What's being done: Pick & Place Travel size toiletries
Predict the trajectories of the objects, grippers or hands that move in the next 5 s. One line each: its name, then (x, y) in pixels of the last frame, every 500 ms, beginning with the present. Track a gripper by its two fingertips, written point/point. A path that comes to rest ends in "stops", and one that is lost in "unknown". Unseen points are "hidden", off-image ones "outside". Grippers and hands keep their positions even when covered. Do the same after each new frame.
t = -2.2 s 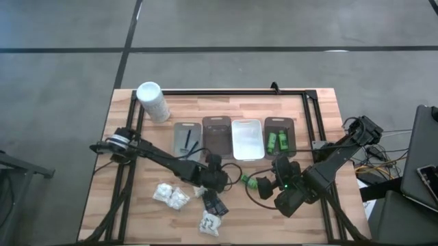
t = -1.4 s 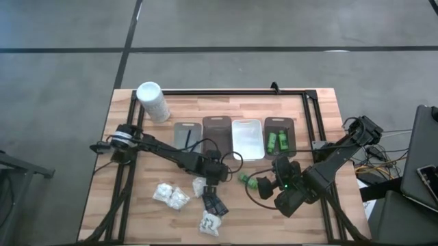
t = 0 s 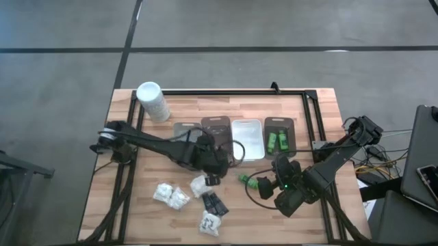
robot's left gripper: (219, 157)/(219, 157) (225, 176)/(225, 180) (224, 167)/(222, 174) (221, 171)/(226, 176) (221, 169)/(227, 174) (220, 173)/(229, 178) (221, 171)/(228, 176) (221, 173)/(224, 176) (221, 178)/(222, 179) (216, 170)/(217, 171) (189, 140)/(190, 141)

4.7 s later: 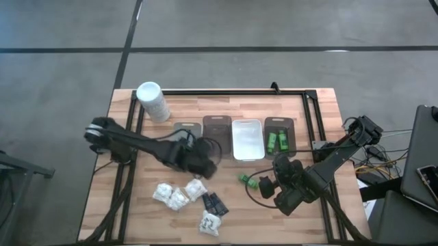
robot's left gripper: (204, 153)/(205, 154) (188, 140)/(189, 140) (186, 139)/(190, 139) (188, 144)/(196, 147) (191, 164)/(195, 172) (186, 179)/(187, 188) (186, 180)/(186, 190) (184, 181)/(184, 191) (188, 177)/(188, 187) (191, 169)/(191, 180) (200, 165)/(200, 175)
robot's right gripper: (260, 178)/(274, 170) (260, 177)/(274, 169) (260, 177)/(274, 169) (260, 176)/(274, 170) (255, 185)/(269, 178) (254, 199)/(266, 187) (250, 198)/(263, 188) (251, 198)/(263, 187) (254, 199)/(265, 188) (249, 194)/(257, 180) (248, 192)/(259, 181)

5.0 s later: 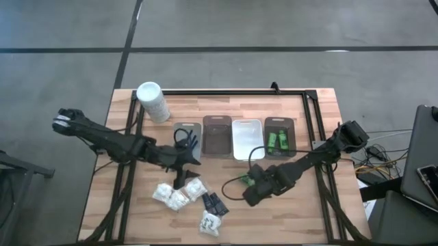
small green bottle: (248, 181) hidden hidden hidden hidden hidden hidden hidden hidden hidden (265, 150)
robot's left gripper: (200, 165)/(200, 175) (192, 169)/(192, 179) (192, 169)/(192, 179) (196, 168)/(196, 178) (204, 157)/(206, 166) (204, 158)/(206, 166) (200, 157)/(202, 166) (199, 159)/(201, 168) (198, 164)/(201, 172) stops
robot's right gripper: (248, 192)/(259, 181) (250, 192)/(257, 178) (248, 194)/(255, 180) (249, 193)/(258, 181) (249, 189)/(258, 177) (242, 192)/(250, 179) (244, 188)/(249, 174) (244, 187)/(250, 174) (246, 187)/(251, 178) (245, 192)/(248, 186) (264, 159)/(271, 157)

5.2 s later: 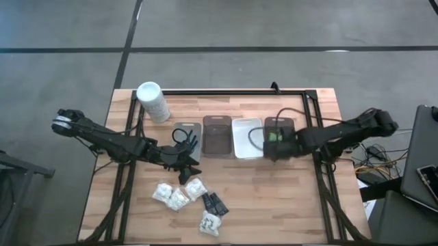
dark toiletry tube: (209, 204) (209, 204) (209, 204) (209, 204) (209, 204) (209, 204) (211, 205) (212, 206) (210, 185) (208, 155) (211, 140)
robot's left gripper: (199, 164)/(202, 171) (199, 164)/(201, 171) (199, 164)/(201, 171) (199, 164)/(201, 172) (198, 178)/(196, 187) (205, 196)/(199, 204) (208, 198)/(202, 206) (208, 199)/(203, 206) (205, 190)/(202, 196) (197, 152)/(201, 157) (202, 139)/(206, 140)
robot's right gripper: (274, 149)/(281, 149) (275, 140)/(285, 140) (263, 142)/(277, 140) (246, 167)/(259, 161) (245, 195)/(257, 187) (248, 201)/(261, 192) (250, 200)/(262, 190) (250, 200)/(262, 189) (249, 196)/(260, 185) (245, 172)/(259, 164) (244, 163)/(259, 158)

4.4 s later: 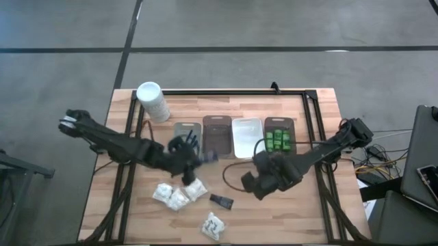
dark toiletry tube: (207, 159) (210, 143) (213, 127) (215, 131) (215, 135) (214, 137) stops
robot's left gripper: (199, 158)/(201, 164) (200, 142)/(204, 145) (210, 133)/(214, 132) (214, 137)/(218, 136) (215, 137)/(219, 136) (217, 138)/(225, 136) (210, 168)/(209, 179) (216, 191)/(211, 203) (220, 191)/(215, 205) (217, 195)/(214, 206) (217, 195)/(216, 201)
robot's right gripper: (247, 176)/(260, 168) (245, 163)/(259, 158) (245, 163)/(259, 158) (245, 163)/(259, 158) (246, 163)/(261, 158) (247, 163)/(262, 157) (244, 179)/(257, 170) (246, 185)/(259, 176) stops

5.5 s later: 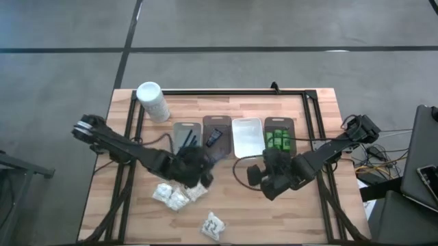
dark toiletry tube: (216, 159) (220, 126) (220, 137) (219, 142) stops
white packet with dark print: (214, 226) (214, 226) (214, 226) (214, 226) (214, 226) (214, 226) (214, 226) (213, 227) (210, 229) (210, 221) (214, 185)
robot's left gripper: (209, 161)/(214, 165) (215, 130)/(220, 130) (217, 135)/(222, 135) (216, 139)/(224, 141) (200, 175)/(197, 186) (191, 183)/(187, 194) (183, 181)/(180, 192) (182, 180)/(179, 190) (183, 179)/(180, 190) (183, 180)/(181, 190) (197, 166)/(196, 175)
robot's right gripper: (249, 168)/(263, 163) (250, 158)/(264, 153) (251, 158)/(265, 153) (251, 158)/(265, 152) (234, 188)/(248, 183) (218, 220)/(231, 217) (213, 227)/(224, 219) (209, 232)/(220, 223) (211, 233)/(218, 227) (210, 223)/(210, 223) (220, 182)/(220, 182)

